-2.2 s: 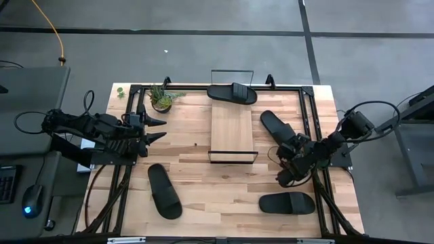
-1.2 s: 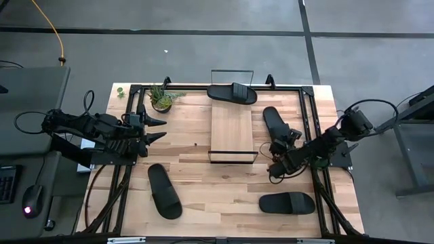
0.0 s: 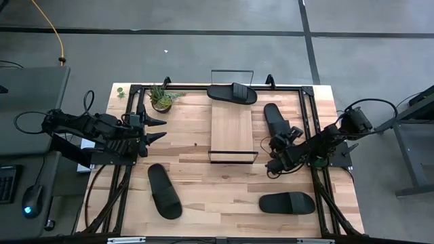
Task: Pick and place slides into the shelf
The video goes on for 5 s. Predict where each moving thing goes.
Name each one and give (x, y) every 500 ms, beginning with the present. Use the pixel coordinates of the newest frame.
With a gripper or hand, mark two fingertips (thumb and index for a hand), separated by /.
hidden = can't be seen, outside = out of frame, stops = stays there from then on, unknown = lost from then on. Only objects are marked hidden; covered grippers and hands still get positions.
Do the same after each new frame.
black slide sandal: (278, 125) (273, 126) (269, 124) (263, 117) (247, 121) (227, 134) (220, 141) stops
robot's left gripper: (167, 124)/(168, 132) (167, 123)/(168, 133) (168, 119)/(170, 129) (171, 122)/(173, 132) (173, 125)/(174, 134) (177, 122)/(177, 131) (186, 126)/(185, 135) (193, 129)/(190, 138) (192, 133)/(189, 141) stops
robot's right gripper: (281, 133)/(281, 133) (281, 129)/(281, 129) (277, 125)/(277, 125) (276, 119)/(276, 119) (254, 124)/(254, 124) (242, 132)/(242, 132) (234, 137)/(234, 137) stops

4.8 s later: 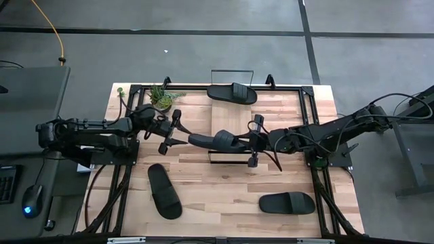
black slide sandal: (219, 142) (218, 142) (218, 143) (219, 143) (220, 143) (221, 142) (221, 141) (219, 126) (220, 123) (221, 118) (228, 117)
robot's left gripper: (192, 135)/(189, 143) (193, 133)/(190, 141) (193, 135)/(189, 143) (196, 138)/(193, 147) (203, 141)/(200, 149) (204, 139)/(202, 145) (204, 138)/(204, 141) (203, 130)/(203, 132) (203, 126)/(203, 128) (204, 118)/(204, 120) (213, 118)/(213, 120)
robot's right gripper: (233, 137)/(233, 137) (233, 138)/(233, 138) (233, 139)/(233, 139) (233, 139)/(233, 139) (232, 139)/(232, 139) (233, 139)/(233, 139) (233, 139)/(233, 139) (233, 138)/(235, 133) (236, 131)/(238, 123) stops

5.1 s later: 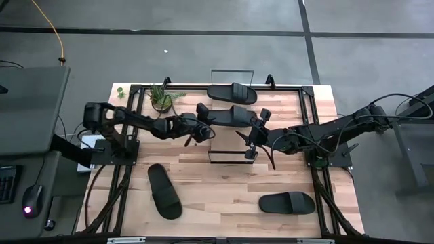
black slide sandal: (230, 117) (230, 110) stops
human hand: outside (173, 241)/(165, 237) (179, 238)/(168, 232) (178, 234)/(169, 230) (174, 231)/(168, 230) (169, 232)/(162, 232) (165, 235)/(156, 238) outside outside outside outside
robot's left gripper: (215, 118)/(215, 120) (216, 110)/(215, 112) (215, 108)/(214, 110) (214, 105)/(213, 111) (211, 102)/(209, 113) (208, 101)/(206, 112) (205, 100)/(204, 111) (197, 97)/(198, 108) (189, 99)/(195, 110) (186, 118)/(192, 131) (188, 141)/(190, 155)
robot's right gripper: (236, 131)/(238, 123) (236, 133)/(238, 125) (235, 133)/(238, 125) (235, 133)/(238, 125) (235, 133)/(238, 125) (236, 133)/(238, 126) (236, 133)/(239, 126) (236, 134)/(239, 126) (237, 134)/(239, 126) (235, 134)/(238, 126) (233, 142)/(234, 133)

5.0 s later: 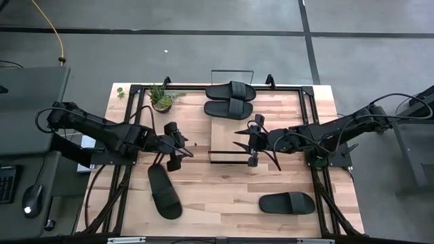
black slide sandal: (165, 191) (165, 191) (165, 191) (165, 191) (164, 190) (163, 187) (162, 184) (162, 173) (167, 159) (179, 153) (188, 156)
robot's left gripper: (188, 141)/(190, 155) (176, 154)/(179, 166) (169, 174)/(170, 187) (166, 182)/(167, 195) (167, 191)/(168, 204) (165, 200)/(165, 204) (162, 200)/(162, 200) (158, 188)/(158, 188) (168, 174)/(168, 174) (181, 172)/(181, 172) (183, 172)/(183, 172)
robot's right gripper: (233, 142)/(234, 133) (234, 148)/(235, 140) (236, 157)/(236, 150) (234, 158)/(234, 150) (232, 158)/(232, 149) (232, 158)/(232, 149) (232, 156)/(232, 148) (229, 146)/(230, 139) (219, 142)/(220, 134) (204, 138)/(205, 130) (196, 141)/(196, 133)

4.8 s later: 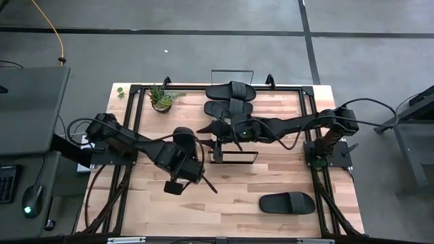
black slide sandal: (187, 155) (190, 157) (191, 158) (194, 159) (196, 161) (193, 162) (189, 159) (191, 158) (192, 132) (202, 112) (219, 110)
robot's left gripper: (184, 170)/(184, 171) (187, 174)/(187, 175) (189, 175)/(189, 175) (191, 175)/(191, 175) (195, 178)/(195, 178) (193, 178)/(193, 178) (185, 174)/(185, 174) (185, 165)/(183, 173) (180, 135)/(181, 150) (174, 134)/(178, 146) (175, 132)/(178, 142)
robot's right gripper: (196, 141)/(197, 133) (195, 142)/(196, 134) (196, 143)/(196, 135) (197, 144)/(197, 137) (197, 142)/(197, 136) (195, 142)/(195, 140) (194, 141)/(194, 140) (195, 139)/(194, 138) (198, 116)/(198, 115) (218, 95)/(218, 95) (247, 99)/(247, 99)

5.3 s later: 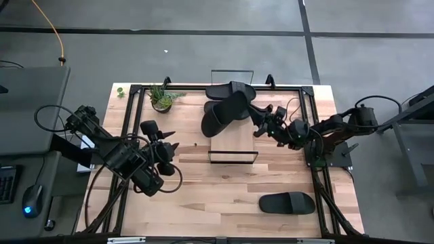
black slide sandal: (224, 114) (248, 117) (273, 135) (275, 139) (275, 139) (275, 139) (274, 139) (273, 138) (272, 130) (268, 124) (263, 123)
robot's left gripper: (175, 132)/(179, 141) (176, 130)/(180, 139) (178, 136)/(182, 145) (179, 139)/(183, 147) (182, 136)/(186, 143) stops
robot's right gripper: (247, 104)/(247, 104) (247, 105)/(247, 105) (240, 107)/(240, 107) (248, 115)/(248, 115) (271, 130)/(271, 130) (277, 137)/(282, 132) (270, 141)/(274, 137) (269, 143)/(270, 143) (267, 136)/(267, 136) (265, 126)/(265, 126) (253, 128)/(253, 128)

